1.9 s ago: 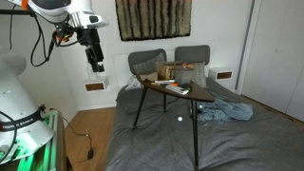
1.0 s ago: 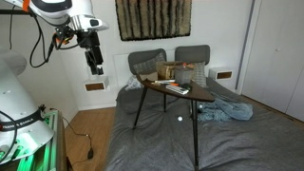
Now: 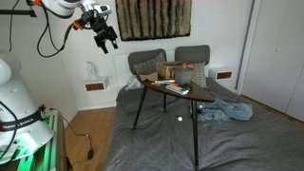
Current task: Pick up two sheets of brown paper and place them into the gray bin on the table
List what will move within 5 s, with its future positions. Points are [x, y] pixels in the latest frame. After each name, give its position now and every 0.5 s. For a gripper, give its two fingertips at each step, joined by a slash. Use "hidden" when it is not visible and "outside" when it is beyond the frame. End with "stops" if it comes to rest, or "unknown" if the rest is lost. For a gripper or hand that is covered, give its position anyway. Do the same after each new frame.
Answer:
gripper: [117, 48]/[108, 53] [129, 55]/[120, 56] [134, 57]/[126, 58] [135, 57]/[127, 58] [142, 60]/[133, 60] [147, 66]/[138, 66] [151, 74]/[142, 72] [154, 76]/[145, 75] [152, 78]/[147, 77] [149, 74]/[149, 74] [148, 64]/[148, 64]

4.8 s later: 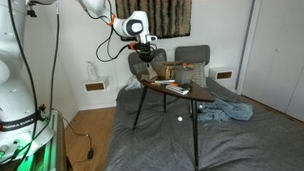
long brown paper sheet: [150, 74] [149, 73] [152, 69] [156, 64] [161, 58] [168, 46] [173, 38] [174, 37] [174, 38] [175, 40] [177, 46]
gripper: [148, 67]/[148, 67] [148, 64]/[148, 64] [156, 57]/[156, 57] [163, 46]/[163, 46] [169, 36]/[169, 36] [173, 18]/[173, 18] [169, 5]/[169, 5] [168, 7]/[168, 7] [168, 7]/[168, 7] [172, 11]/[172, 11] [174, 23]/[174, 23]

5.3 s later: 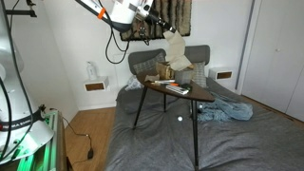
long brown paper sheet: [177, 52] [179, 55] [182, 60] [182, 64] [182, 66] [182, 66] [182, 67] [182, 67] [181, 67] [182, 67] [184, 66]
gripper: [175, 31]/[174, 31] [179, 36]/[179, 36] [181, 45]/[181, 45] [180, 56]/[180, 56] [177, 61]/[177, 61] [176, 63]/[176, 63] [176, 63]/[176, 63] [176, 63]/[176, 63] [173, 66]/[173, 66] [175, 67]/[175, 67] [179, 61]/[179, 61]

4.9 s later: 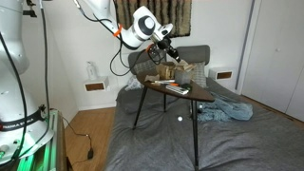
gripper: [179, 62]/[179, 61] [181, 64]/[181, 64] [183, 72]/[183, 71] [184, 74]/[184, 74] [187, 71]/[184, 70] [188, 70]/[184, 69] [188, 67]/[185, 66] [185, 67]/[180, 65] [181, 64]/[175, 62] [168, 53]/[161, 52] [148, 57]/[142, 54]

